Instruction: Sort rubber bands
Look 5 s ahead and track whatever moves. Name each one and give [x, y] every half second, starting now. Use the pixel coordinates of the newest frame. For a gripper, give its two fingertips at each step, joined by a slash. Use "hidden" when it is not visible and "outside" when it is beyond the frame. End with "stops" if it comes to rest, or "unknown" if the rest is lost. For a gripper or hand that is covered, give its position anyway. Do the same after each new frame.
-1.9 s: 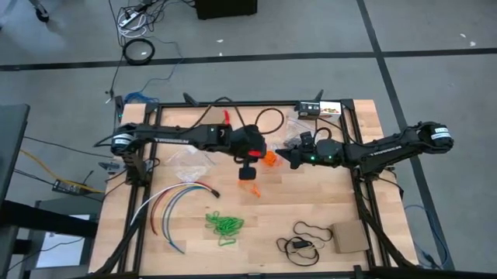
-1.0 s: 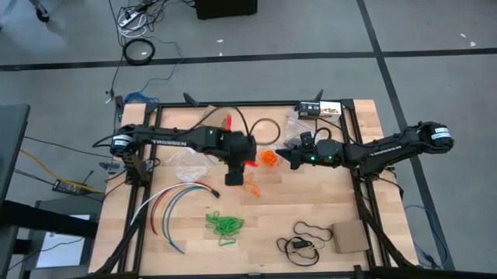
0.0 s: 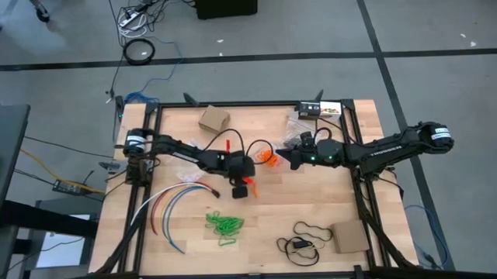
robot's left gripper: [247, 175]/[248, 179] [251, 179]/[251, 179] [263, 168]/[263, 168] [267, 158]/[268, 158] [265, 150]/[266, 159] [266, 146]/[266, 156] [268, 146]/[267, 156] [272, 151]/[272, 161] [266, 145]/[267, 154] stops

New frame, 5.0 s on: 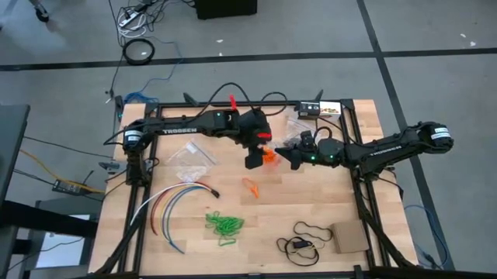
orange rubber band: [255, 190] [255, 190] [255, 190] [256, 190] [256, 189] [262, 188] [262, 175] [264, 169] [267, 163] [268, 159] hidden
robot's left gripper: [266, 146]/[267, 155] [238, 175]/[235, 183] [246, 184]/[243, 191] [251, 188]/[247, 195] [246, 183]/[246, 183] [258, 189]/[258, 189] [270, 170]/[270, 170] [264, 151]/[264, 151] [264, 158]/[263, 163] [261, 149]/[260, 159] [248, 188]/[245, 197]

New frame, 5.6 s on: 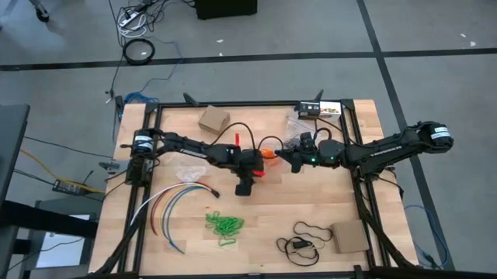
clear zip bag of orange rubber bands: [268, 156] [268, 157] [268, 158] [268, 159] [268, 159] [268, 157] [267, 154] [267, 149] [266, 145] stops
orange rubber band: hidden hidden hidden [262, 177] [266, 161] [266, 160] hidden hidden hidden hidden hidden
robot's left gripper: [256, 175]/[255, 183] [257, 182]/[257, 185] [257, 196]/[257, 196] [264, 168]/[264, 169] [263, 152]/[262, 158] [253, 139]/[252, 151] [237, 137]/[237, 147] [237, 141]/[238, 150] [245, 142]/[246, 152] [253, 140]/[255, 149] [257, 139]/[258, 146]
robot's right gripper: [275, 152]/[275, 152] [275, 151]/[276, 151] [276, 152]/[276, 152] [276, 152]/[276, 151] [275, 152]/[275, 152] [275, 152]/[275, 152] [275, 148]/[275, 147] [276, 143]/[276, 143] [278, 138]/[278, 137] stops

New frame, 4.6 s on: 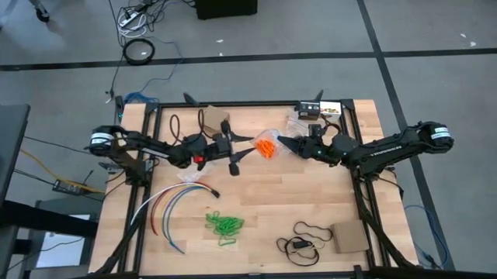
clear zip bag of orange rubber bands: [266, 145] [269, 145] [263, 154] [258, 154] [253, 152] [247, 162] [245, 166] [245, 164] [246, 164] stops
robot's left gripper: [254, 139]/[256, 148] [258, 142]/[258, 145] [253, 150]/[253, 150] [246, 157]/[246, 157] [247, 153]/[247, 153] [240, 157]/[240, 157] stops
robot's right gripper: [278, 137]/[278, 137] [278, 138]/[278, 138] [275, 146]/[275, 146] [270, 146]/[270, 146] [264, 151]/[264, 150] [274, 153]/[274, 152] [262, 162]/[262, 160] [248, 163]/[248, 161] [264, 162]/[267, 152] [271, 169]/[273, 161] [266, 167]/[268, 159]

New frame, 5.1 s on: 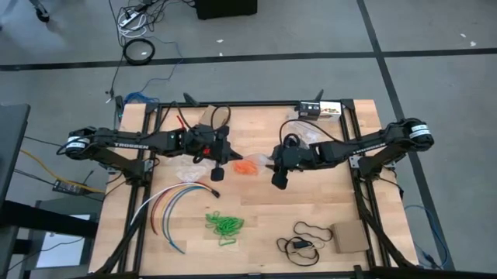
clear zip bag of orange rubber bands: [250, 164] [249, 168] [253, 171] [257, 174] [256, 166] [257, 163] [260, 164] stops
robot's right gripper: [266, 166]/[268, 160] [267, 170]/[267, 170] [272, 162]/[272, 162] [281, 169]/[281, 169] [274, 168]/[274, 168] [285, 145]/[285, 145] [282, 158]/[282, 157] [283, 170]/[285, 166] [281, 168]/[284, 161] [280, 171]/[282, 166] [280, 171]/[282, 166]

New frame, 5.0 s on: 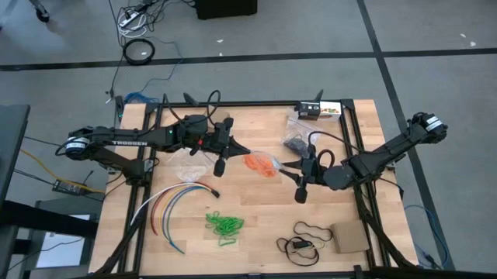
clear zip bag of orange rubber bands: [262, 163] [262, 163] [263, 163] [269, 158] [270, 139] [263, 135] [260, 139] [268, 149] [272, 157] [275, 165] [277, 169]
robot's left gripper: [250, 152]/[250, 152] [250, 152]/[250, 152] [247, 147]/[247, 150] [236, 132]/[236, 140] [243, 151]/[243, 159] [269, 176]/[266, 185] [269, 161]/[270, 169] [260, 169]/[259, 175] [249, 155]/[250, 161] [246, 156]/[245, 163] [247, 155]/[245, 165]
robot's right gripper: [280, 171]/[282, 166] [280, 165]/[280, 165] [279, 163]/[279, 163] [278, 158]/[278, 158] [279, 137]/[279, 137] [269, 130]/[269, 130] [264, 133]/[264, 133] [275, 144]/[275, 144] [291, 164]/[291, 164] [291, 165]/[291, 165] [288, 161]/[288, 161]

